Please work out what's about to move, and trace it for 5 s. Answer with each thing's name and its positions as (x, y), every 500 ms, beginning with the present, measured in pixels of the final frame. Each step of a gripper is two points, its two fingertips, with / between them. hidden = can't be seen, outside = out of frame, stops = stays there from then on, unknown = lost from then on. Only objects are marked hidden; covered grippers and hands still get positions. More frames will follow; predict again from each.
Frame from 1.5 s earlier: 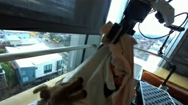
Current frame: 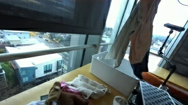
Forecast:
peach garment: (143, 32) (131, 43) (118, 54) (116, 62) (117, 66) (117, 66) (117, 66) hidden hidden hidden (117, 66)
cream garment: (123, 38) (116, 47) (109, 55) (106, 61) (107, 63) (107, 64) (107, 64) hidden hidden hidden (107, 64)
dark navy garment: (140, 60) (132, 63) (124, 67) (122, 70) (124, 71) (124, 70) (124, 70) hidden hidden hidden (124, 70)
pink cloth: (73, 93) (73, 93) (73, 93) (73, 93) (73, 93) (73, 93) (73, 93) (72, 95) (70, 96) (69, 93) (68, 91)
white knit cloth: (89, 87) (89, 87) (89, 87) (89, 87) (89, 87) (89, 87) (89, 87) (88, 88) (87, 89) (85, 89) (84, 89)
brown plush animal: (64, 97) (64, 97) (64, 97) (64, 97) (64, 97) (64, 97) (64, 97) (59, 100) (52, 103) (51, 103) (50, 103)
black robot gripper: outside outside (111, 51)/(114, 52) (112, 57)/(115, 57) (111, 57)/(118, 57) (96, 62)/(108, 59) (73, 76)/(87, 71) (52, 94)/(67, 92) (45, 101)/(59, 101) (52, 91)/(61, 90) (58, 80)/(63, 79)

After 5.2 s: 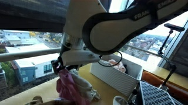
pink cloth: (69, 87) (91, 69) (113, 50) (126, 50) (121, 57) (111, 61) (105, 61) (104, 62) (104, 62) hidden hidden
white knit cloth: (82, 86) (104, 67) (126, 48) (136, 50) (130, 58) (122, 65) (119, 65) stops
brown plush animal: (50, 103) (56, 97) (62, 90) (62, 90) (62, 90) (62, 90) (62, 90) (62, 90) (62, 90) hidden hidden
black robot gripper: (61, 72)/(65, 71) (88, 49)/(92, 49) (115, 26)/(119, 27) (127, 32)/(130, 33) (122, 44)/(125, 45) (111, 52)/(116, 53) (102, 46)/(110, 48) (87, 44)/(101, 45) (60, 81)/(79, 75) (50, 91)/(66, 87) (42, 98)/(55, 95)

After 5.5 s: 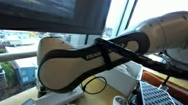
purple patterned garment: hidden (40, 103) (40, 85) (64, 67) (91, 59) (109, 56) (127, 54) (139, 54) (129, 61) (125, 67) (130, 69)
black robot gripper: (34, 104)/(43, 104) (38, 104)/(45, 104) (45, 69)/(51, 69) (72, 51)/(77, 52) (96, 45)/(100, 46) (113, 43)/(117, 45) (130, 42)/(133, 43) (141, 42)/(144, 44) (130, 47)/(135, 49) (119, 51)/(127, 53) (110, 64)/(124, 64)

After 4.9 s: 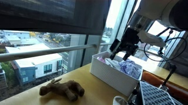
small white sock: (120, 102) (120, 102) (120, 102) (120, 102) (119, 103) (118, 94) (118, 77) (117, 59) (119, 61) (120, 64) (122, 67)
black robot gripper: (111, 60)/(124, 60) (103, 90)/(120, 86) (103, 104)/(120, 104) (107, 104)/(119, 104) (111, 104)/(117, 104) (114, 94)/(117, 95) (115, 77)/(118, 77) (116, 59)/(119, 60) (112, 55)/(118, 57) (108, 53)/(118, 55) (103, 50)/(117, 53)

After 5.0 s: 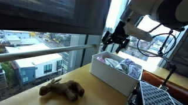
brown plush animal: (62, 89) (62, 89) (62, 89) (63, 89) (64, 89) (66, 89) (67, 86) (66, 72) (79, 53) (93, 52) (106, 57)
black robot gripper: (103, 50)/(117, 53) (80, 59)/(94, 59) (63, 74)/(79, 72) (57, 86)/(74, 82) (60, 89)/(73, 85) (63, 87)/(71, 85) (65, 84)/(69, 83) (65, 69)/(69, 69) (78, 50)/(82, 51) (92, 50)/(96, 50) (106, 55)/(109, 55)

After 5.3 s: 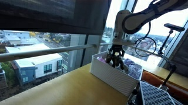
brown plush animal: (115, 61) (124, 68) (127, 66) (125, 66) stops
black robot gripper: (115, 59)/(118, 59) (124, 66)/(130, 67) (130, 64)/(143, 68) (133, 57)/(145, 60) (122, 52)/(134, 56) (111, 48)/(123, 52) (106, 52)/(120, 56) (101, 57)/(117, 60) (101, 61)/(117, 63) (102, 64)/(118, 66) (102, 64)/(118, 66)

